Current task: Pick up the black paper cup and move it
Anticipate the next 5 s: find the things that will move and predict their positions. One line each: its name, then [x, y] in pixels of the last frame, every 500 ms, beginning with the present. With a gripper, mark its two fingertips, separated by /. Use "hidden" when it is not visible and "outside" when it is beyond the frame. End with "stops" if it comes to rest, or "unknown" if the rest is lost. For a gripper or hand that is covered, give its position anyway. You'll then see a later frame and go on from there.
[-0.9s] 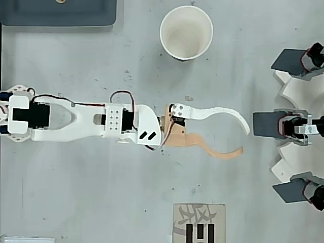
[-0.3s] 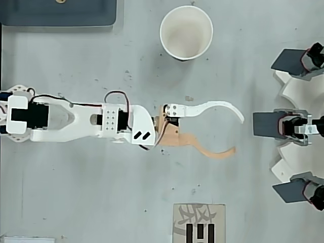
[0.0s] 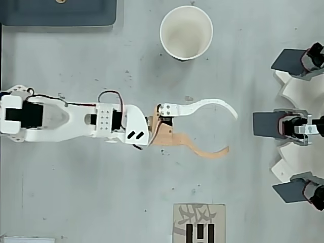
gripper: [216, 131]/[217, 121] [198, 130]/[198, 119] [174, 129]/[175, 117] [161, 128]/[162, 107] [150, 110]/[147, 81] [145, 85]/[137, 51] [158, 78]/[148, 42] [175, 60]/[163, 25] [187, 48]/[174, 13] [191, 44]/[177, 9] [192, 41]/[179, 11]

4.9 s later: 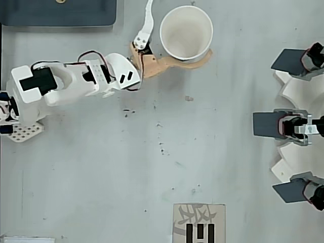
paper cup with white interior: [186, 34] [188, 35] [190, 36] [191, 38] [185, 36] [173, 56] [162, 76] [155, 96] [163, 109] [188, 117] [204, 120]
gripper: [192, 41]/[178, 9] [195, 40]/[186, 19] [194, 41]/[190, 31] [194, 41]/[191, 35] [189, 39]/[186, 33] [178, 60]/[176, 53] [167, 79]/[165, 71] [158, 99]/[157, 91] [163, 114]/[162, 107] [190, 118]/[190, 111] [205, 122]/[205, 114]

